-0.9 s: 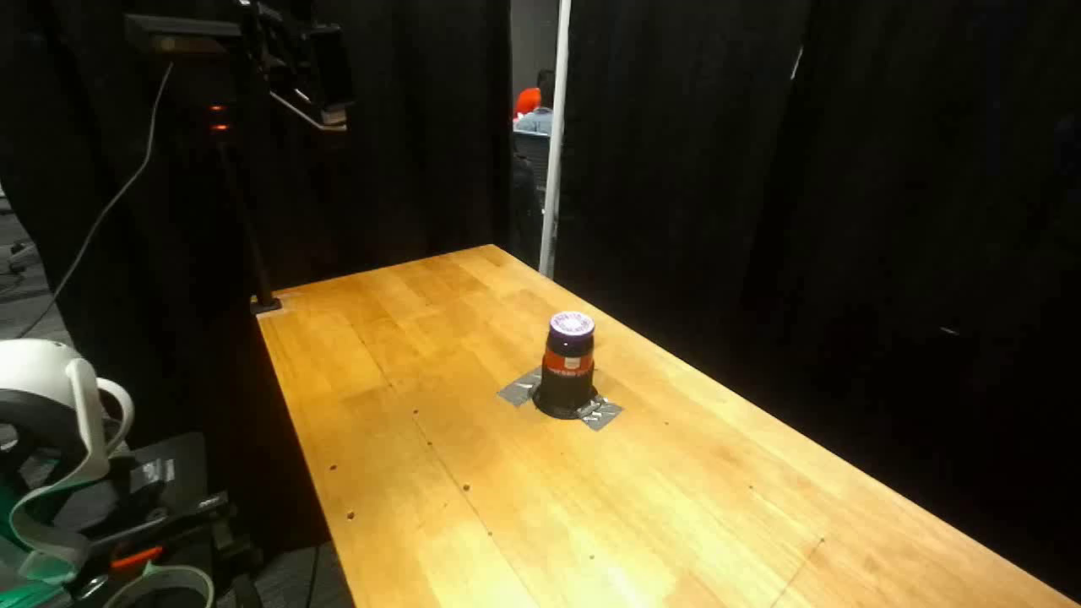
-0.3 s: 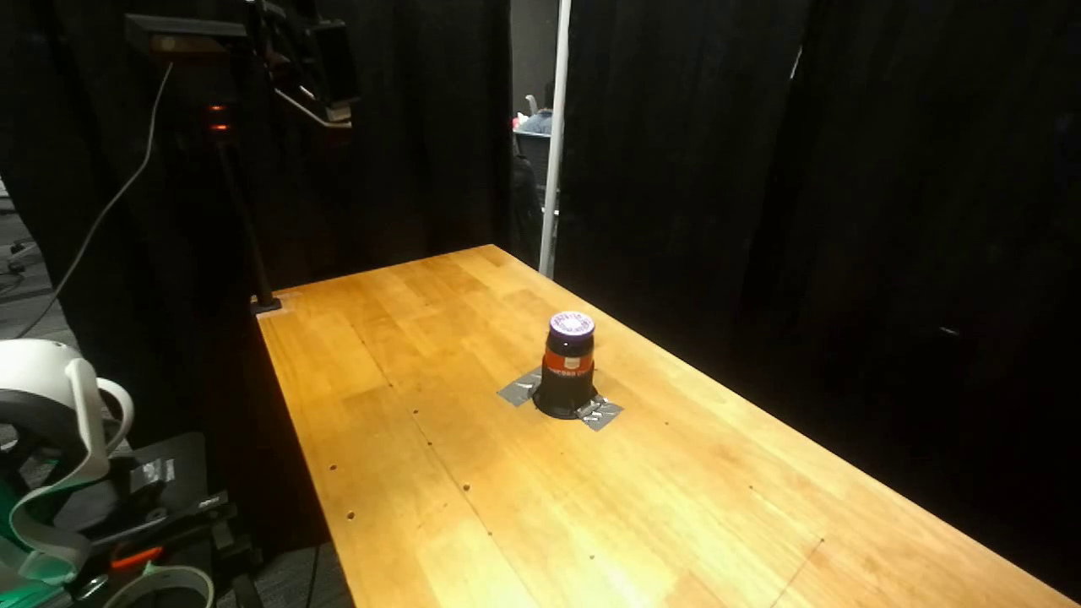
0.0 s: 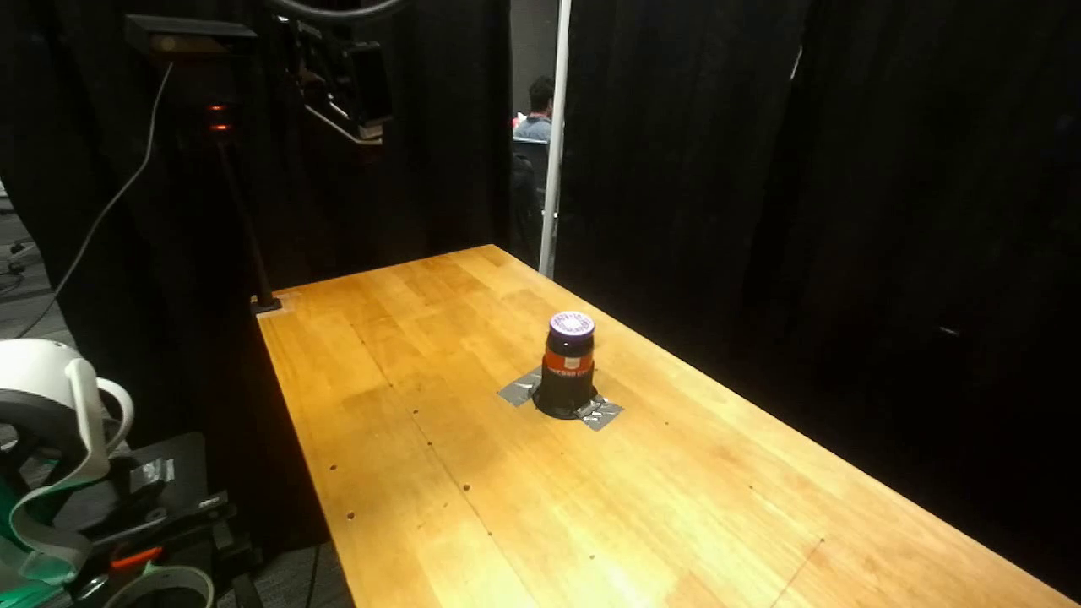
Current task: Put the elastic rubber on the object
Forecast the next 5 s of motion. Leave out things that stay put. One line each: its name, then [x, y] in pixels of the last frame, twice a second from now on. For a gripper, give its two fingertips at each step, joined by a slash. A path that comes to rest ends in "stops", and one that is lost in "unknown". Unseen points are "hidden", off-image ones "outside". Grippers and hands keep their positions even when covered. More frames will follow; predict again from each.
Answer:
thin rubber band: [343, 125] [440, 182] [512, 248] [554, 267] [571, 289] [583, 308] [588, 324] [577, 327] [567, 332] [558, 339] [555, 344]
gripper: [374, 157]/[329, 127] [468, 211]/[422, 182] [536, 271]/[491, 245] [581, 293]/[536, 271] [596, 309]/[551, 287] [605, 330]/[561, 307] [607, 349]/[564, 324] [598, 355]/[555, 329] [588, 357]/[545, 330] [578, 362]/[534, 334] [563, 369]/[528, 347]

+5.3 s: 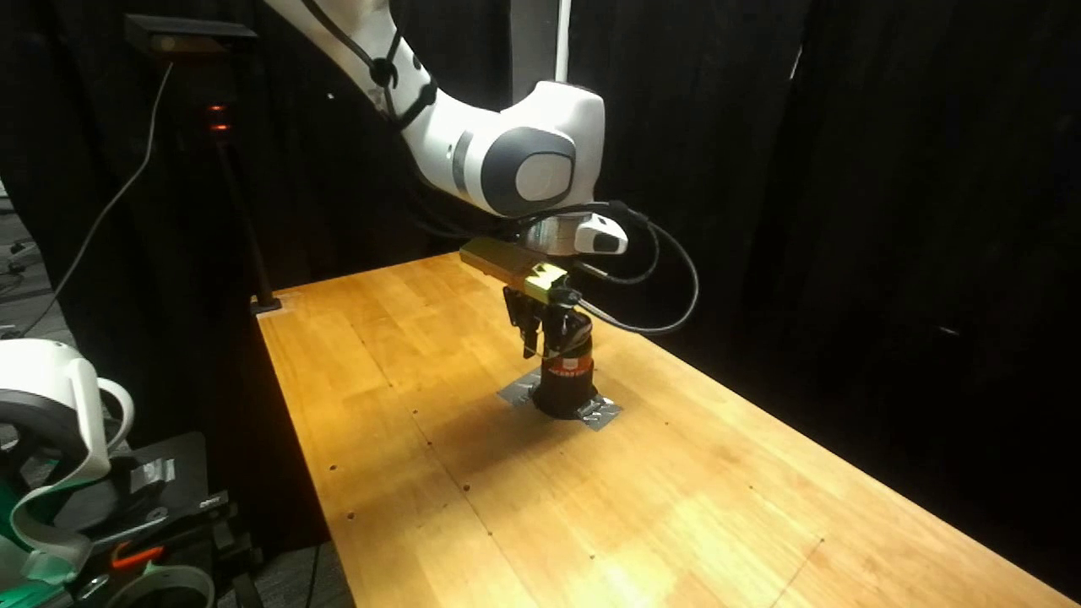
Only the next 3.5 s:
gripper: [547, 367]/[529, 355] [537, 360]/[529, 355] [538, 350]/[529, 346] [530, 349]/[520, 346] [536, 346]/[526, 345] [550, 342]/[539, 342] [536, 381]/[527, 379] [504, 413]/[473, 402]

